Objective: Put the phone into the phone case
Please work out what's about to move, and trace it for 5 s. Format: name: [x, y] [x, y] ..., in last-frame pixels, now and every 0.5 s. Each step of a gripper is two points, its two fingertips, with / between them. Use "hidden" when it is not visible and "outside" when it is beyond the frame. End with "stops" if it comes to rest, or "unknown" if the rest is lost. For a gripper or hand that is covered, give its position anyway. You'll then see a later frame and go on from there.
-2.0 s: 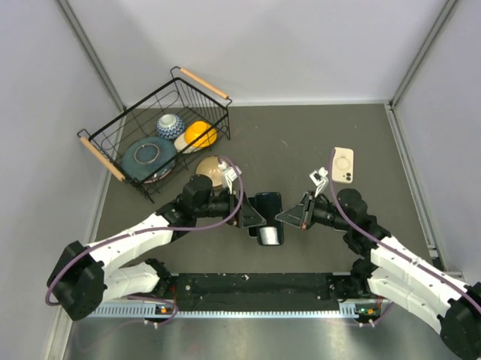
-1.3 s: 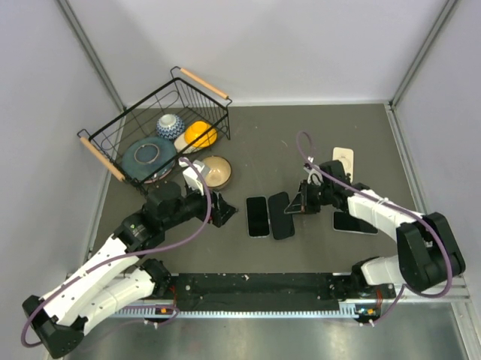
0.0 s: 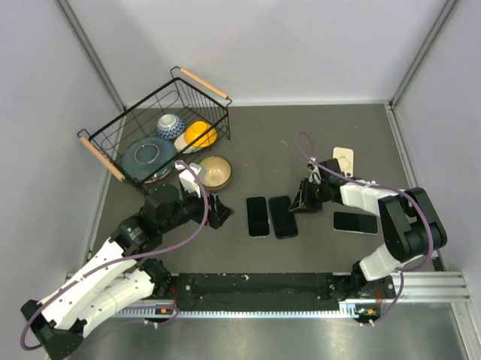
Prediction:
cream phone case: [343, 165] [343, 165] [343, 165] [343, 165] [343, 165] [343, 165] [343, 165] [342, 165] [339, 164] [333, 163] [333, 164]
robot's left gripper: [213, 200]/[233, 209] [213, 200]/[232, 209] [212, 200]/[232, 209] [211, 200]/[231, 210] [204, 202]/[225, 211] [197, 201]/[220, 208] [197, 204]/[219, 211] [197, 204]/[219, 211] [207, 211]/[228, 218] [215, 209]/[235, 214] [208, 208]/[229, 214]
robot's right gripper: [291, 209]/[295, 211] [283, 203]/[284, 203] [273, 200]/[273, 200] [272, 207]/[272, 207] [300, 188]/[320, 197] [332, 162]/[360, 169] [334, 160]/[358, 164] [330, 163]/[353, 168] [331, 160]/[344, 163] [324, 153]/[348, 155] [322, 165]/[345, 169]

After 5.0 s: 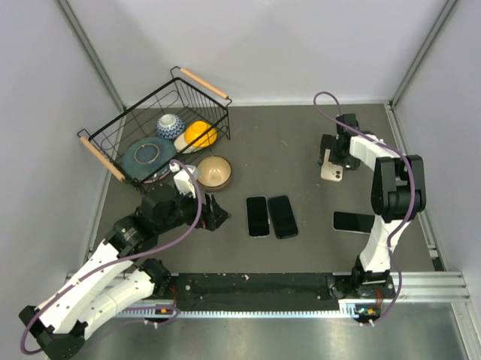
cream phone case: [333, 164] [332, 165] [323, 170] [301, 175] [276, 178] [271, 182] [259, 182] hidden hidden hidden [226, 223]
robot's left gripper: [209, 208]/[229, 214] [208, 208]/[229, 214] [223, 199]/[240, 202] [246, 158]/[258, 159] [263, 163]/[268, 162] [265, 171]/[265, 171] [240, 173]/[240, 173] [224, 210]/[224, 210] [227, 225]/[230, 233] [219, 199]/[234, 223] [208, 186]/[233, 200]
robot's right gripper: [322, 165]/[345, 169] [325, 168]/[342, 171] [313, 181]/[330, 180] [291, 187]/[307, 179] [275, 196]/[288, 180] [272, 201]/[285, 184] [277, 200]/[296, 184] [290, 191]/[313, 180] [302, 188]/[328, 184] [311, 193]/[336, 203] [347, 208]/[360, 231]

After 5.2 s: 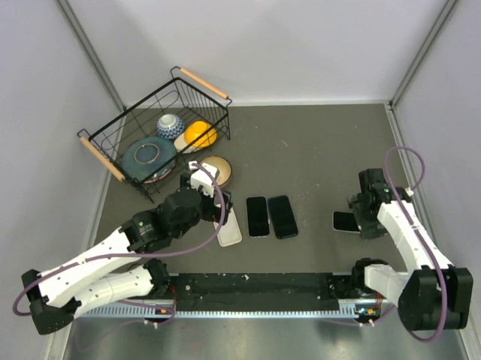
silver-edged phone: [355, 223] [355, 223] [355, 223] [354, 220] [348, 213] [334, 209] [305, 210] [255, 212] [224, 216] [226, 221] [226, 226]
robot's left gripper: [205, 191]/[231, 202] [199, 194]/[225, 204] [197, 195]/[223, 204] [197, 195]/[223, 204] [199, 198]/[224, 206] [203, 207]/[226, 208] [199, 210]/[218, 208] [170, 197]/[192, 191] [154, 197]/[177, 190] [156, 198]/[179, 191] [159, 200]/[182, 194]
robot's right gripper: [353, 210]/[362, 235] [355, 214]/[361, 238] [353, 211]/[359, 234] [354, 213]/[358, 229] [343, 204]/[355, 217] [325, 205]/[341, 212] [300, 209]/[316, 212] [238, 212]/[254, 209] [215, 219]/[231, 214] [217, 222]/[233, 216] [217, 228]/[233, 221]

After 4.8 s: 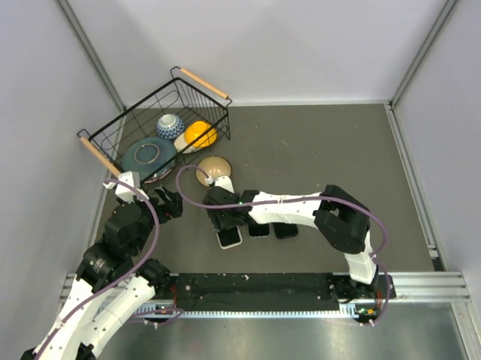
cream phone case: [226, 227] [226, 229] [226, 229] [226, 229] [226, 229] [226, 229] [225, 229] [227, 225] [232, 219] [236, 213] [238, 210]
silver-edged phone: [226, 225] [226, 227] [226, 228] [226, 228] [226, 228] [226, 228] [225, 228] [227, 225] [232, 218] [236, 212] [238, 210]
robot's left gripper: [157, 198]/[180, 192] [160, 203]/[182, 195] [178, 212]/[196, 206] [199, 223]/[211, 219] [205, 226]/[214, 222] [209, 226]/[216, 223] [213, 225]/[217, 224] [214, 226]/[218, 224] [213, 227]/[228, 223] [217, 215]/[230, 217] [232, 220]/[236, 222]
robot's right gripper: [217, 227]/[233, 220] [216, 233]/[236, 224] [223, 231]/[242, 223] [225, 227]/[240, 223] [224, 228]/[239, 223] [221, 229]/[236, 225] [223, 222]/[231, 225] [228, 226]/[231, 227] [230, 223]/[230, 223] [242, 208]/[242, 208] [244, 206]/[244, 206]

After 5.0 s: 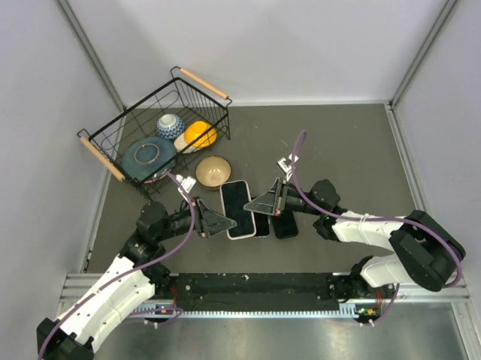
cream phone case: [238, 210] [239, 211] [242, 224] [243, 231] [244, 233] [245, 232] [246, 233] stops
silver-edged phone: [238, 209] [239, 211] [242, 224] [243, 231] [244, 233] [245, 232] [246, 233] stops
robot's left gripper: [233, 220]/[236, 222] [233, 221]/[236, 222] [229, 214]/[234, 215] stops
robot's right gripper: [244, 206]/[244, 206] [245, 207]/[245, 207] [247, 222]/[247, 222] [247, 228]/[247, 228] [249, 228]/[249, 228] [250, 226]/[250, 226] [251, 230]/[251, 230] stops

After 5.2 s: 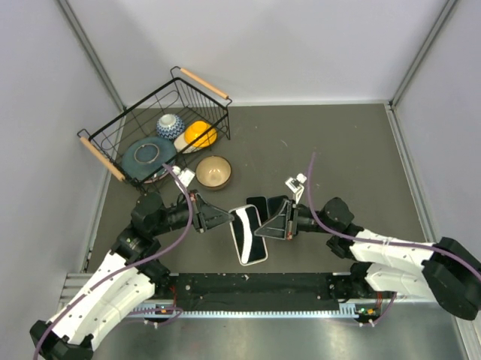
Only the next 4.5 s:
cream phone case: [248, 235] [248, 241] [250, 246] [252, 244] [251, 228] [252, 226] [251, 226] [250, 227] [249, 223] [249, 221]
silver-edged phone: [248, 235] [248, 241] [250, 246] [252, 244] [251, 228] [252, 226] [251, 226] [250, 227] [249, 223] [249, 221]
robot's left gripper: [232, 215]/[233, 216] [233, 220]/[234, 224] [237, 227]/[237, 227] [239, 226]/[239, 226] [239, 224]/[240, 230] [244, 223]/[244, 223] [244, 226]/[244, 226] [242, 227]/[242, 227] [241, 223]/[241, 223] [241, 222]/[241, 222]
robot's right gripper: [254, 231]/[254, 231] [255, 239]/[255, 239] [255, 242]/[255, 242] [246, 228]/[246, 228] [248, 211]/[248, 210] [250, 207]/[250, 206] [258, 204]/[259, 202] [255, 205]/[257, 204] [258, 226]/[261, 223] [257, 225]/[257, 225]

